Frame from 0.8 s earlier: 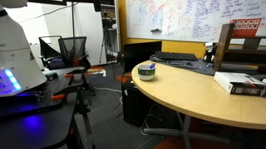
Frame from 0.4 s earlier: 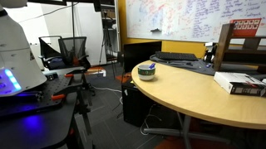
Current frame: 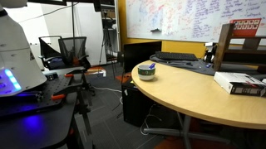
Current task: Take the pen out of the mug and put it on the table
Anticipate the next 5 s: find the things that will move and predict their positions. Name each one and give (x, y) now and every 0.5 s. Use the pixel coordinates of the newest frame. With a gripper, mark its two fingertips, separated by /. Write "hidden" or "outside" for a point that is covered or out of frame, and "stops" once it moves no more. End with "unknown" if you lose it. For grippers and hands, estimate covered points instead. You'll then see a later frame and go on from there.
blue-capped pen: (149, 69) (149, 69) (149, 69) (149, 69) (149, 69) (149, 69) (149, 69) (149, 69) (150, 67) (153, 64) (157, 59)
gripper: outside/(100, 11) (108, 10)/(105, 18) (126, 24)/(119, 26) (133, 42)/(126, 41) (145, 57)/(137, 55) (151, 65)/(144, 62) (151, 70)/(148, 69) (151, 72)/(148, 71) (151, 70)/(150, 69) (148, 60)/(145, 59) (148, 53)/(145, 54)

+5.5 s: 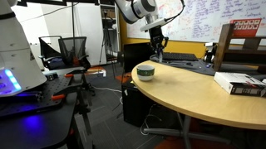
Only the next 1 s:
blue-capped pen: (160, 55) (169, 65) (174, 71)
gripper: (163, 55)/(160, 56) (174, 65)/(171, 66) (181, 64)/(173, 66)

